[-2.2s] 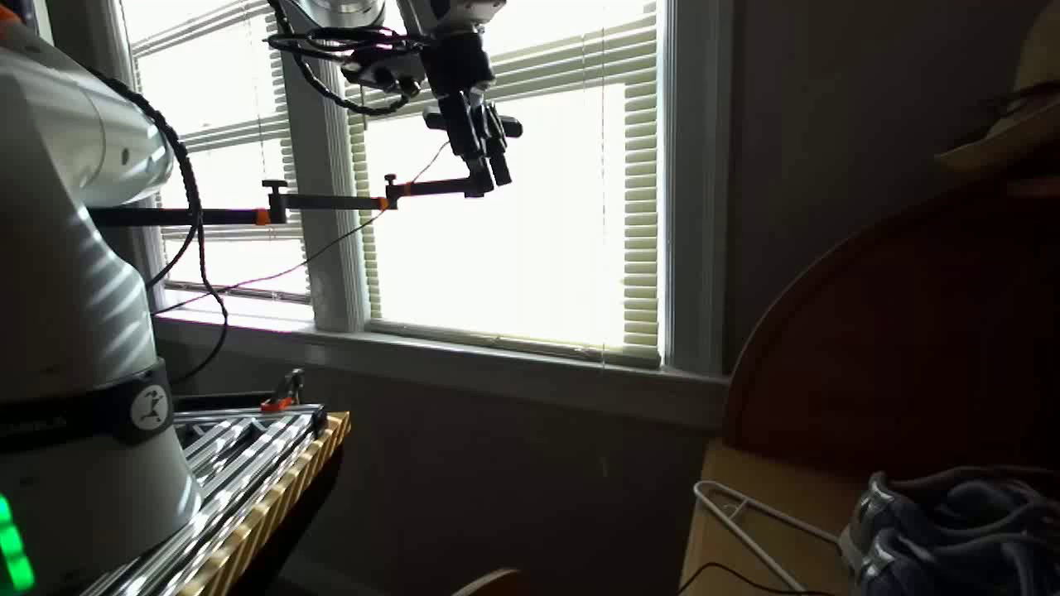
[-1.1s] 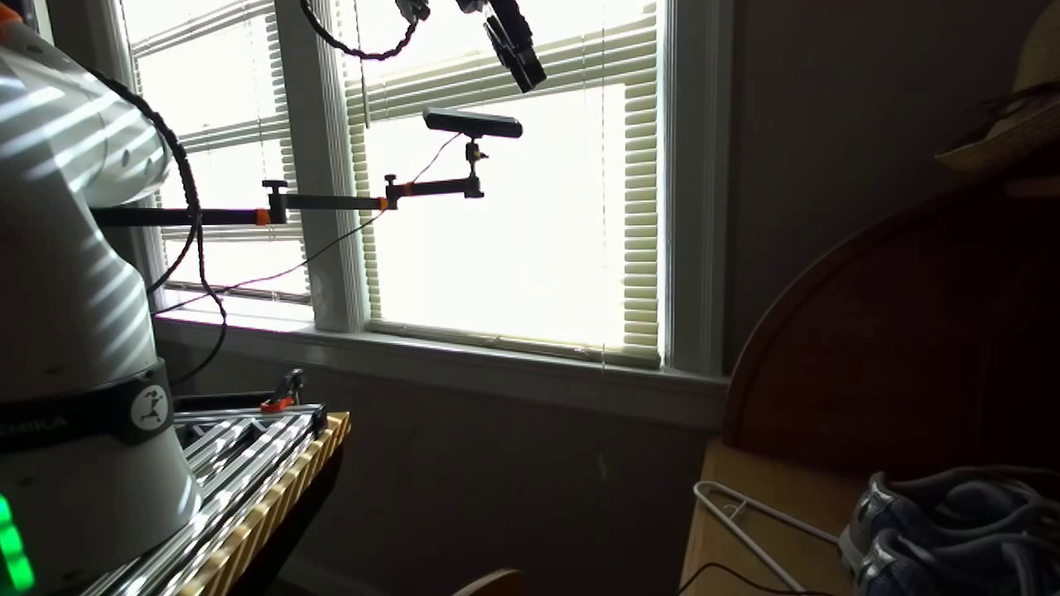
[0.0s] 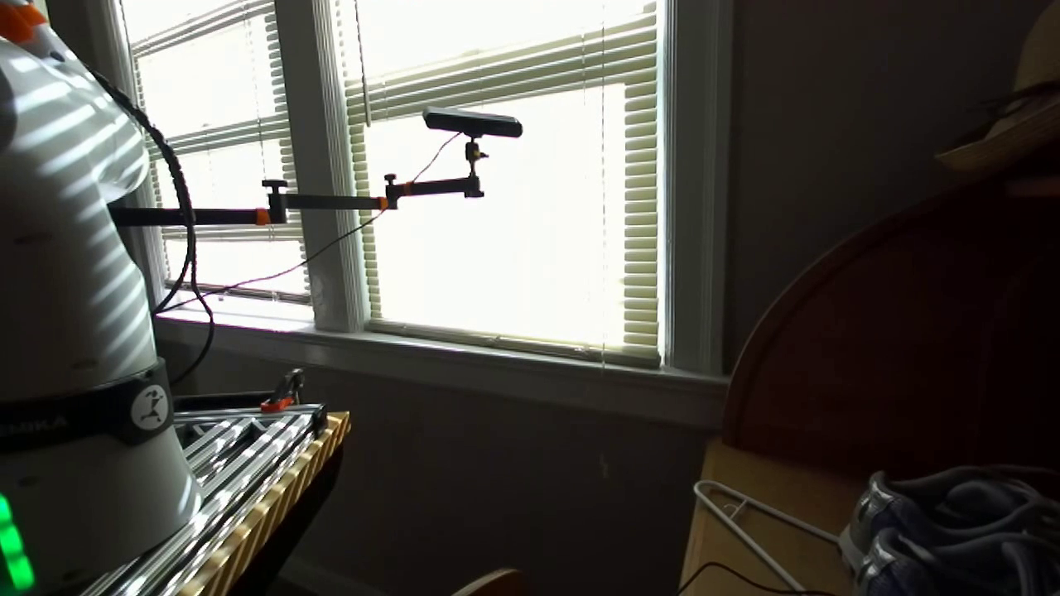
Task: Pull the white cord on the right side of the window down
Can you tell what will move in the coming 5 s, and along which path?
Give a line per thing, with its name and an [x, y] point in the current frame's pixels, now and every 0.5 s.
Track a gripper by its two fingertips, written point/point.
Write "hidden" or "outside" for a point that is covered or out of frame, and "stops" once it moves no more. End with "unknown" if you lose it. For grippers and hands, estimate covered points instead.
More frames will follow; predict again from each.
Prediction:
white pull cord: [603, 232] [603, 232] [603, 232] [603, 232] [603, 232] [603, 232] [603, 232] [602, 232] [603, 234] [607, 242] [609, 257]

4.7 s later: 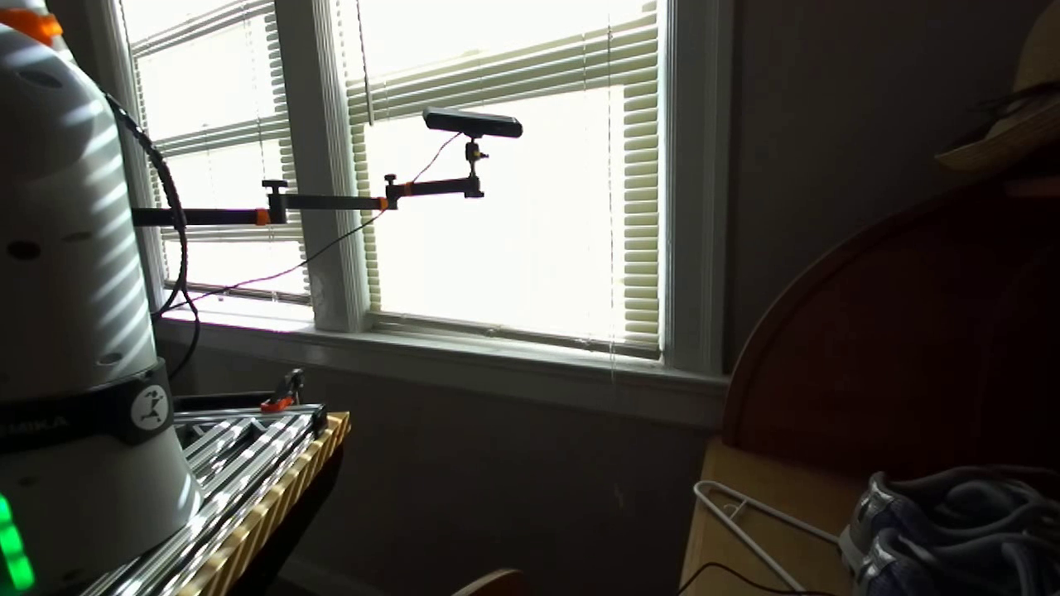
white pull cord: [609, 247] [609, 265] [595, 277] [585, 290] [588, 295] [593, 296] [589, 298] [585, 300] [581, 301] [578, 305] [576, 308]
white slatted window blind: [507, 169] [502, 152] [502, 142] [503, 125] [499, 123] [502, 121] [501, 108] [500, 95] [499, 81] [496, 71] [494, 63]
gripper: outside outside outside [592, 47]/[591, 48] [590, 56]/[589, 56] [596, 56]/[596, 56] [598, 89]/[597, 89] [595, 133]/[594, 133] [589, 168]/[588, 168] [583, 199]/[582, 199] [582, 217]/[581, 217]

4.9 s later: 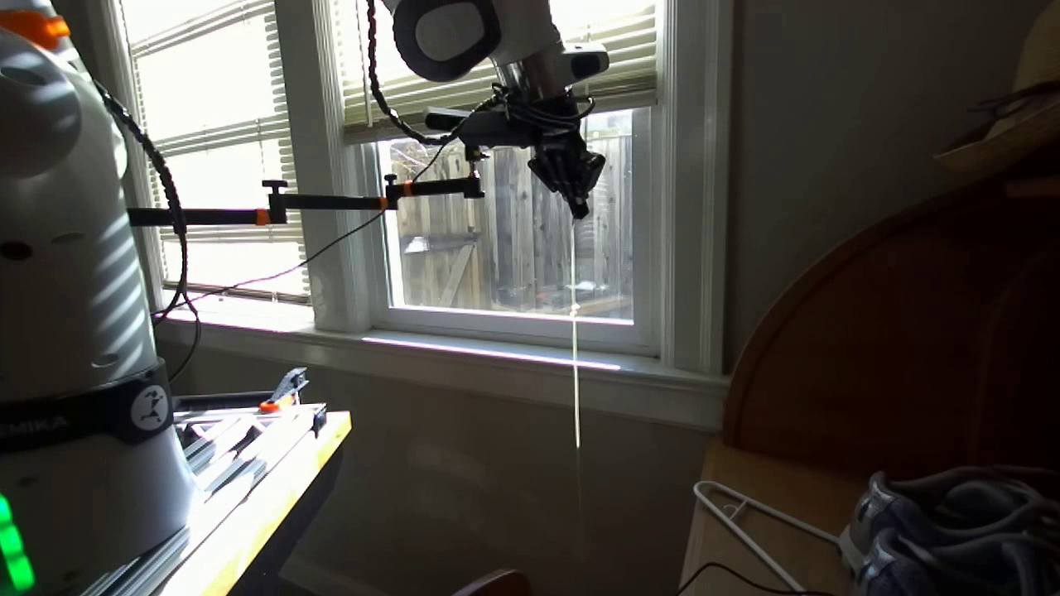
white pull cord: [575, 308] [583, 309] [594, 311] [608, 314] [616, 317] [616, 320] [613, 323] [601, 323] [589, 323] [586, 321] [593, 315]
white slatted window blind: [494, 63] [494, 62] [493, 59] [490, 50] [485, 40] [477, 33] [470, 28] [463, 26] [456, 24] stops
gripper: [582, 216]/[581, 216] [586, 213]/[585, 213] [606, 222]/[605, 222] [616, 249]/[615, 249] [624, 276]/[623, 276] [625, 299]/[624, 299] [625, 317]/[624, 317] [621, 332]/[620, 331] [596, 454]/[572, 436] [609, 427]/[572, 397] [604, 334]/[578, 313]

